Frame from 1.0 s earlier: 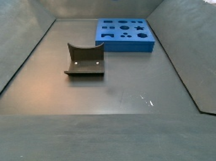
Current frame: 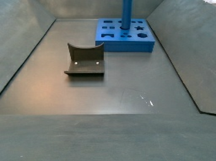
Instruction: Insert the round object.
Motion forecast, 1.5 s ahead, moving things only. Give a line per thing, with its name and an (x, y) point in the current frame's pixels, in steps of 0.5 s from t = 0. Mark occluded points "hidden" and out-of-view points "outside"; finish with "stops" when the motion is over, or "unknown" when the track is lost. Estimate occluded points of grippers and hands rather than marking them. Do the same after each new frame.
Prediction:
blue cylindrical peg: (127, 13) (126, 14) (124, 15) (124, 16)

